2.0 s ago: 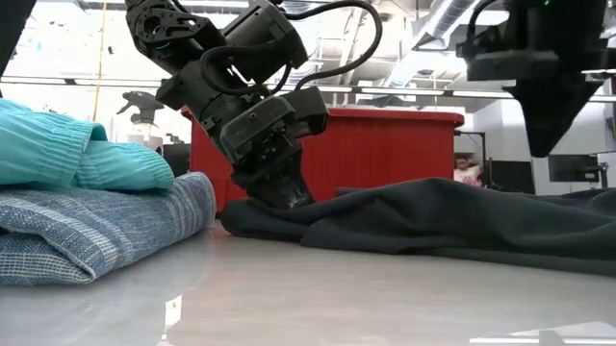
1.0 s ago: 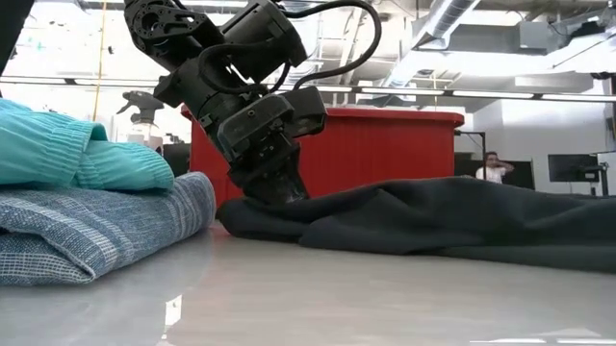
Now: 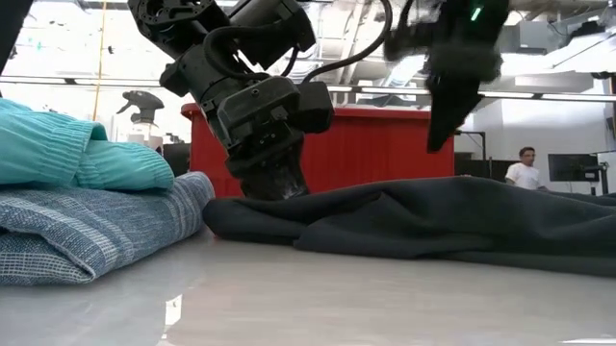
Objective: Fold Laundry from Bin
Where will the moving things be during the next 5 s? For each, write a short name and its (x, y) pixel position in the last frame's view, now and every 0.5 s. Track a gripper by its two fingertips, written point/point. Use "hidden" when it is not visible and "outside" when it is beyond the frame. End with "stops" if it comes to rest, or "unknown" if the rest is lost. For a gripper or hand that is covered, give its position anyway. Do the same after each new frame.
left gripper: (297, 223)/(284, 221) (295, 223)/(282, 221) (305, 223)/(292, 221) (311, 223)/(297, 221) (311, 223)/(297, 221) (310, 224)/(297, 222) (309, 223)/(296, 221) (311, 213)/(297, 211) (324, 186)/(312, 182) (320, 202)/(305, 200) (316, 215)/(296, 213)
right gripper: (429, 153)/(436, 150) (375, 175)/(382, 173) (365, 187)/(372, 186) (365, 200)/(377, 200) (372, 202)/(384, 202) (387, 206)/(397, 206) (399, 201)/(409, 200) (410, 154)/(418, 152) (470, 154)/(479, 152) (475, 159)/(485, 157) (477, 159)/(487, 159)

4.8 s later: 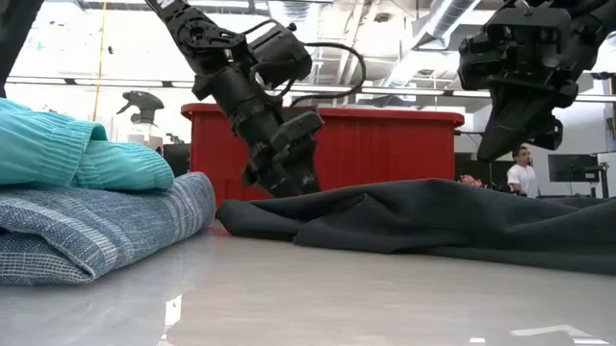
dark gray pants: (456, 223) (456, 223) (458, 223) (447, 222) (434, 217) (430, 207) (426, 195) (414, 185) (394, 181) (389, 184) (369, 185)
left gripper: (317, 211)/(301, 210) (316, 219)/(289, 216) (314, 221)/(296, 218) (300, 207)/(287, 206) (302, 176)/(291, 177) (319, 139)/(308, 142) (336, 101)/(323, 106) (346, 68)/(334, 74) (343, 70)/(331, 76) (324, 90)/(313, 94) (314, 98)/(303, 100)
right gripper: (478, 161)/(489, 161) (475, 156)/(484, 156) (466, 140)/(476, 140) (466, 135)/(475, 136) (457, 146)/(467, 146) (440, 179)/(452, 180) (420, 216)/(435, 217) (386, 208)/(401, 209) (361, 182)/(374, 184) (398, 157)/(407, 155) (410, 186)/(422, 185)

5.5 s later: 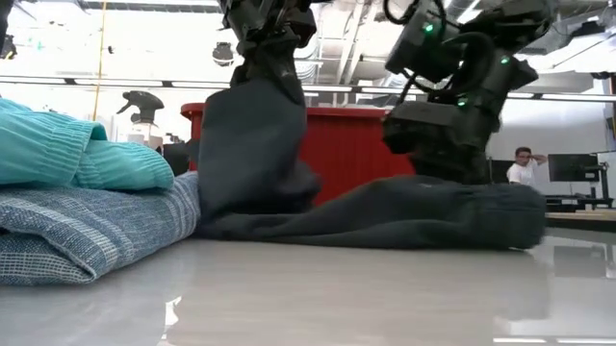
dark gray pants: (349, 186) (350, 176) (353, 176) (342, 175) (340, 177) (352, 180) (365, 183) (360, 182) (355, 185) (356, 193) (357, 193)
left gripper: (303, 105)/(293, 106) (316, 76)/(306, 80) (315, 75)/(305, 79) (323, 76)/(312, 80) (343, 88)/(332, 92) (377, 94)/(363, 99) (408, 92)/(388, 104) (396, 62)/(374, 62) (326, 46)/(318, 29) (260, 86)/(248, 102) (264, 149)/(254, 162)
right gripper: (422, 215)/(436, 216) (405, 177)/(415, 177) (471, 187)/(481, 186) (458, 216)/(471, 217) (445, 215)/(459, 217) (436, 213)/(450, 215) (430, 210)/(443, 212) stops

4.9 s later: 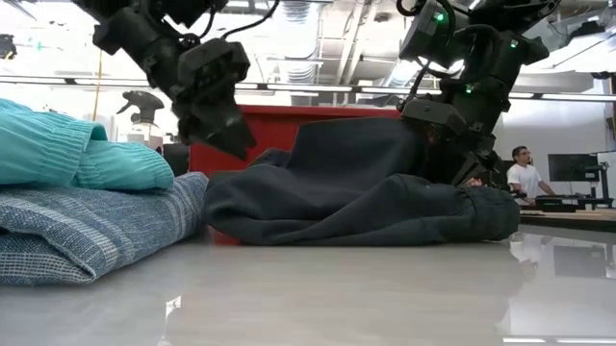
dark gray pants: (356, 193) (358, 193) (360, 173) (368, 168) (379, 169) (381, 177) (381, 179) (382, 180) (383, 181) (388, 182) (393, 187)
left gripper: (256, 146)/(245, 161) (295, 161)/(286, 170) (351, 52)/(344, 62) (384, 29)/(377, 50) (394, 3)/(387, 32) (370, 0)/(365, 11) (330, 30)/(326, 60) (299, 52)/(294, 81) (302, 54)/(295, 82) (321, 66)/(314, 93) (360, 82)/(351, 112)
right gripper: (427, 210)/(441, 212) (427, 210)/(441, 212) (436, 173)/(448, 174) (417, 136)/(427, 136) (405, 126)/(416, 128) (402, 123)/(413, 125) (372, 131)/(384, 133) (335, 147)/(346, 149) (342, 146)/(353, 148) (374, 166)/(386, 167) (382, 129)/(393, 129)

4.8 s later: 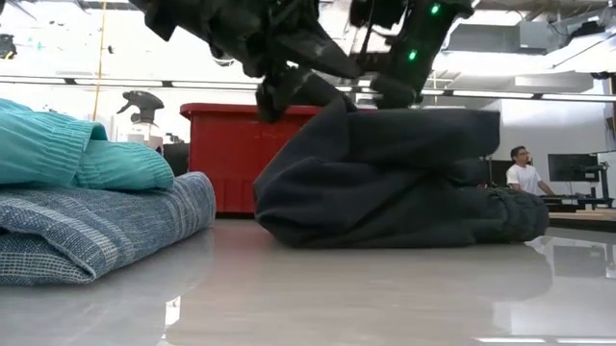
dark gray pants: (393, 185) (394, 189) (394, 189) (394, 189) (394, 189) (401, 191) (411, 192) (459, 186) (475, 195) (475, 195) (487, 203)
left gripper: (362, 74)/(353, 108) (357, 95)/(348, 119) (328, 90)/(320, 112) (321, 88)/(314, 111) (321, 93)/(314, 113) (342, 111)/(335, 127) (369, 131)/(361, 145) (378, 161)/(369, 174) (380, 157)/(369, 177) (400, 76)/(392, 107) (415, 134)/(398, 165)
right gripper: (378, 155)/(390, 156) (389, 89)/(397, 88) (382, 125)/(394, 126) (393, 156)/(422, 162) (393, 143)/(412, 146) (416, 137)/(429, 138) (445, 134)/(457, 135) (469, 84)/(478, 84) (480, 97)/(489, 96) (466, 119)/(475, 117) (512, 161)/(528, 168)

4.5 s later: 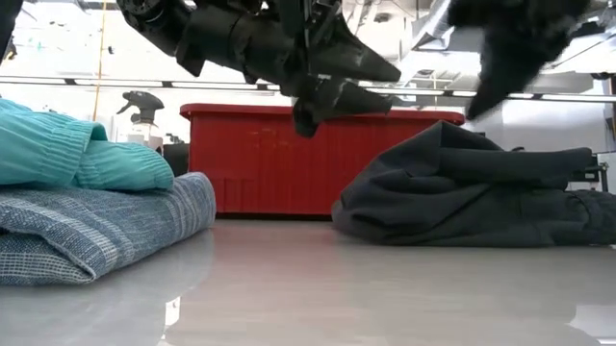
dark gray pants: (475, 195) (487, 203) (498, 211) stops
left gripper: (400, 76)/(392, 107) (415, 134)/(398, 165) (430, 191)/(404, 223) (416, 146)/(398, 178) (371, 121)/(357, 145) (366, 117)/(349, 147) (367, 113)/(341, 157) (368, 116)/(335, 165) (378, 143)/(341, 190) (387, 163)/(348, 211) (390, 171)/(351, 220)
right gripper: (466, 119)/(475, 117) (512, 161)/(528, 168) (558, 203)/(580, 219) (575, 209)/(599, 226) (556, 139)/(594, 136) (559, 107)/(614, 105) (558, 136)/(599, 150) (539, 163)/(578, 183) (538, 192)/(571, 209) (545, 205)/(570, 221) (545, 207)/(568, 222)

